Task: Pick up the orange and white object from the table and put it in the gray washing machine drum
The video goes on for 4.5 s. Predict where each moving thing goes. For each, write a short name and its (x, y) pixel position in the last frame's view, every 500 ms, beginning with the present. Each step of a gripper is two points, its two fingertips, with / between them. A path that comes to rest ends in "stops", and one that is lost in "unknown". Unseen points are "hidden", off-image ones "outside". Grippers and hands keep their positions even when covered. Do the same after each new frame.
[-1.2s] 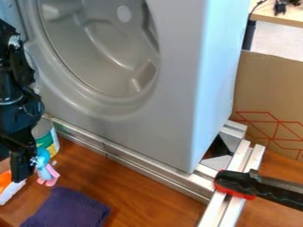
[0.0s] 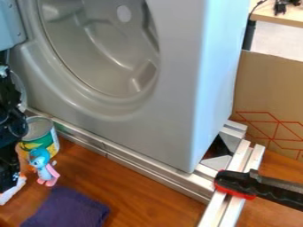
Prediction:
orange and white sushi toy: (8, 186) (8, 186) (7, 187) hidden hidden (36, 81) (88, 77) (105, 76) (102, 83) (98, 84)
black robot gripper: (0, 179)/(2, 191) (0, 183)/(3, 195) (0, 191)/(9, 202) outside outside (18, 85)/(41, 90) (75, 79)/(94, 86) (94, 80)/(111, 86) (90, 88)/(109, 94) (73, 91)/(96, 98)

